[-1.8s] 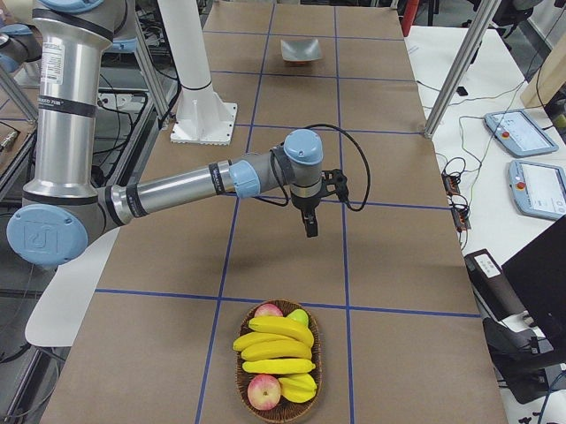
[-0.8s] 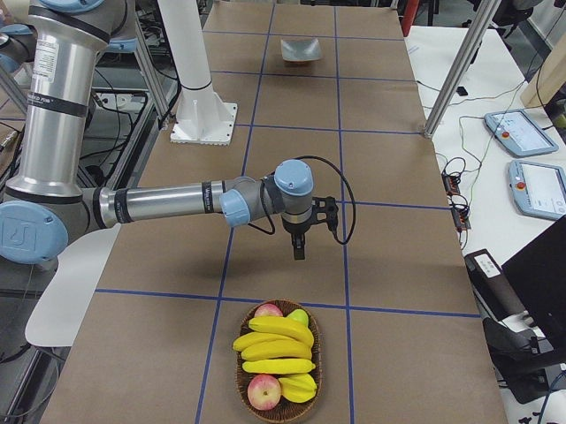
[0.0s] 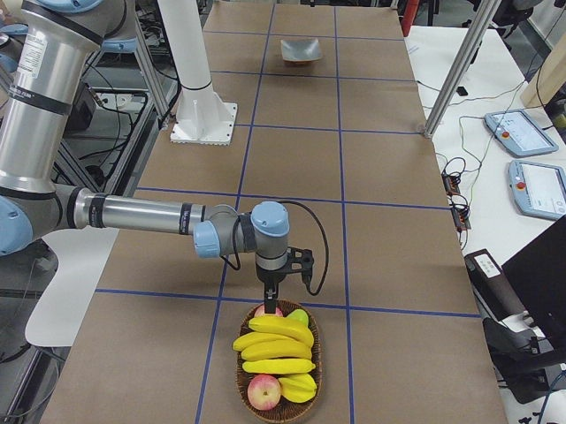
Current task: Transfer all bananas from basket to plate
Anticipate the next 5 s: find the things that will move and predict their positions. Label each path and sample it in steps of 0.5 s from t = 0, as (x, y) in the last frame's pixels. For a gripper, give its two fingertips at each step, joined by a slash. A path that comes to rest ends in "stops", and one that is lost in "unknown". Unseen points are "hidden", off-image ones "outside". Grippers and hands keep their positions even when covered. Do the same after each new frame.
curved yellow banana: (283, 329) (283, 329) (283, 329) (283, 329) (296, 327) (320, 285) (346, 220) (347, 179) (337, 148) (327, 117) (326, 112)
robot's left gripper: outside/(312, 7) outside/(312, 7) outside/(312, 7) outside/(312, 7) outside/(312, 7) (318, 6)/(314, 13) (329, 28)/(327, 34) (331, 61)/(330, 66) (332, 77)/(334, 83) (332, 86)/(336, 92) (335, 92)/(341, 97)
robot's right gripper: (274, 283)/(272, 311) (269, 299)/(266, 328) (267, 306)/(264, 334) (265, 314)/(262, 336) (273, 319)/(272, 332) (304, 289)/(304, 301) (331, 221)/(334, 230) (331, 170)/(335, 178) (319, 137)/(323, 142) (310, 120)/(314, 124) (308, 114)/(312, 118)

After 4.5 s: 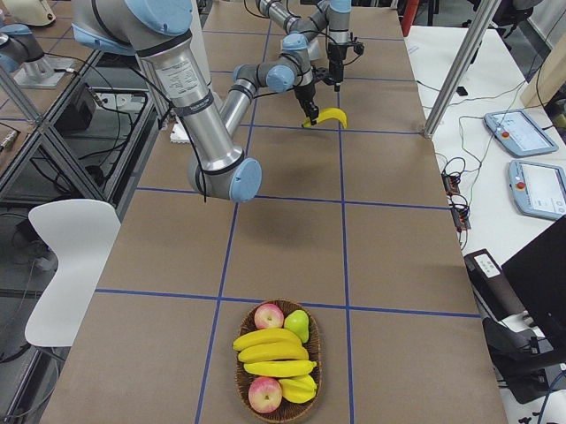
curved yellow banana: (326, 116) (326, 111) (325, 107) (323, 100) (320, 90) (318, 80) (313, 67) (307, 53) (303, 44) (303, 48) (303, 51)
robot's left gripper: (332, 86)/(336, 92) (335, 92)/(341, 97) (330, 97)/(337, 102) (327, 100)/(333, 105) (327, 104)/(330, 106) (323, 94)/(325, 96) (317, 63)/(318, 65) (310, 47)/(310, 49) (308, 42)/(308, 45) (308, 41)/(308, 45) (311, 36)/(311, 42)
robot's right gripper: (309, 119)/(314, 124) (308, 114)/(312, 118) (307, 111)/(312, 115) (308, 109)/(312, 113) (307, 108)/(313, 113) (303, 116)/(313, 125) (311, 137)/(318, 149) (317, 147)/(322, 160) (318, 150)/(322, 164) (319, 150)/(324, 164) (323, 155)/(328, 169)

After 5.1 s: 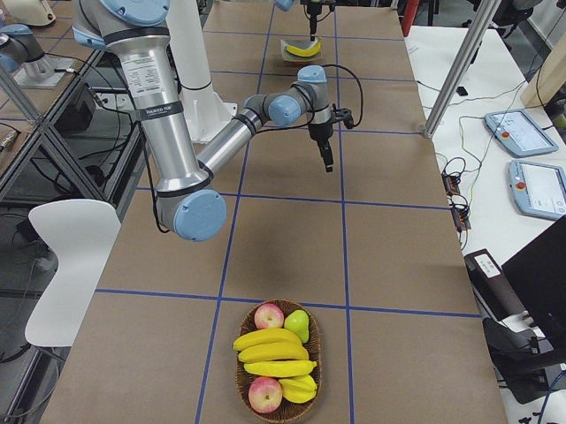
robot's right gripper: (324, 157)/(329, 171) (330, 185)/(335, 204) (318, 252)/(320, 278) (306, 312)/(308, 345) (309, 333)/(309, 369) (304, 340)/(301, 374) (300, 346)/(297, 376) (299, 350)/(295, 377) (298, 355)/(295, 377) stops

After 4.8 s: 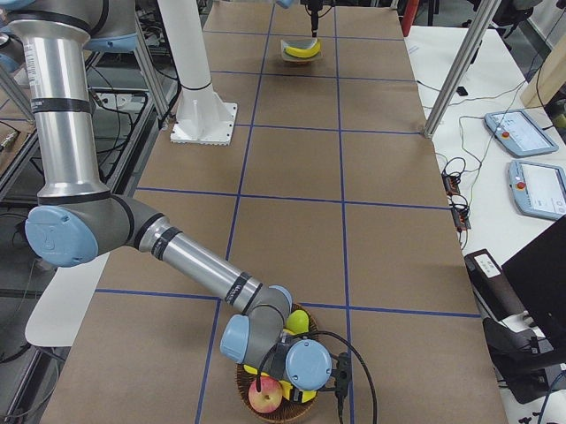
straight bright yellow banana: (279, 368) hidden hidden hidden hidden hidden hidden (329, 220) (328, 175) (324, 141) (318, 123)
robot's left gripper: (313, 32)/(313, 37) (313, 32)/(313, 37) (313, 31)/(313, 37) (313, 30)/(314, 36) (313, 30)/(314, 36) (314, 31)/(314, 36) (319, 33)/(320, 37) (331, 38)/(331, 41) (331, 55)/(330, 57) (328, 64)/(324, 65) (316, 77)/(310, 75)
robot's right gripper: (299, 356)/(296, 379) (299, 358)/(295, 381) (298, 360)/(295, 378) (306, 360)/(304, 375) (313, 365)/(311, 381) (331, 341)/(330, 357) (352, 286)/(351, 299) (350, 222)/(349, 234) (348, 163)/(347, 172) (336, 132)/(335, 140) (330, 115)/(329, 123)

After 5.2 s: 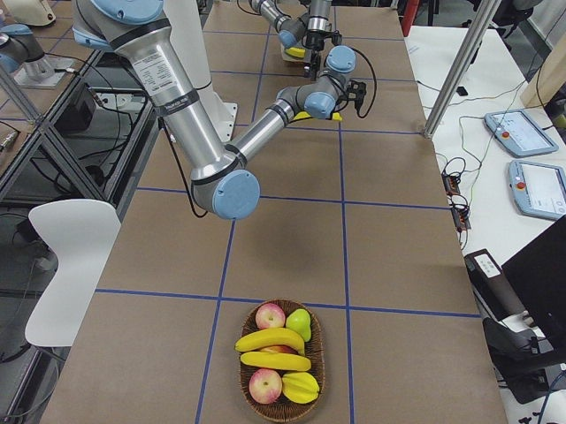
straight bright yellow banana: (316, 116) (313, 108) (311, 100) (309, 93) (308, 92) (307, 92) hidden hidden (343, 52) (341, 45) (337, 36)
robot's left gripper: (311, 83)/(305, 80) (301, 94)/(294, 89) (300, 97)/(292, 92) (299, 98)/(292, 94) (296, 98)/(294, 97) (301, 96)/(299, 95) (316, 76)/(315, 76) (324, 67)/(324, 67) (338, 60)/(337, 61) (340, 54)/(338, 56) (333, 39)/(331, 43)
robot's right gripper: (328, 109)/(327, 117) (322, 95)/(321, 103) (319, 89)/(318, 97) (318, 87)/(317, 95) (318, 85)/(317, 96) (320, 84)/(316, 105) (327, 101)/(323, 122) (332, 109)/(327, 130) stops

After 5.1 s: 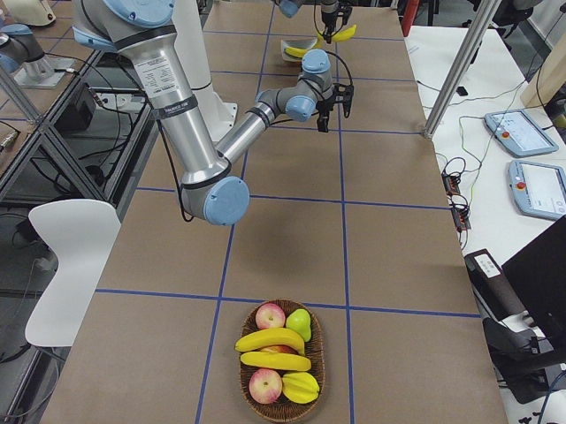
straight bright yellow banana: (337, 34) (325, 38) (313, 41) (301, 45) (300, 46) stops
robot's left gripper: (331, 38)/(329, 43) (312, 40)/(310, 46) (299, 44)/(296, 50) (294, 46)/(291, 52) (293, 47)/(290, 52) (296, 42)/(288, 56) (302, 43)/(294, 57) (309, 49)/(303, 61) (317, 40)/(312, 49) (319, 34)/(316, 43) (319, 34)/(316, 42)
robot's right gripper: (330, 111)/(326, 131) (330, 110)/(326, 130) (330, 110)/(325, 130) (330, 111)/(325, 131) (329, 111)/(325, 131) (329, 110)/(325, 130) (330, 113)/(326, 133) (337, 139)/(332, 160) (333, 183)/(331, 206) (326, 240)/(325, 269) (316, 300)/(314, 333)

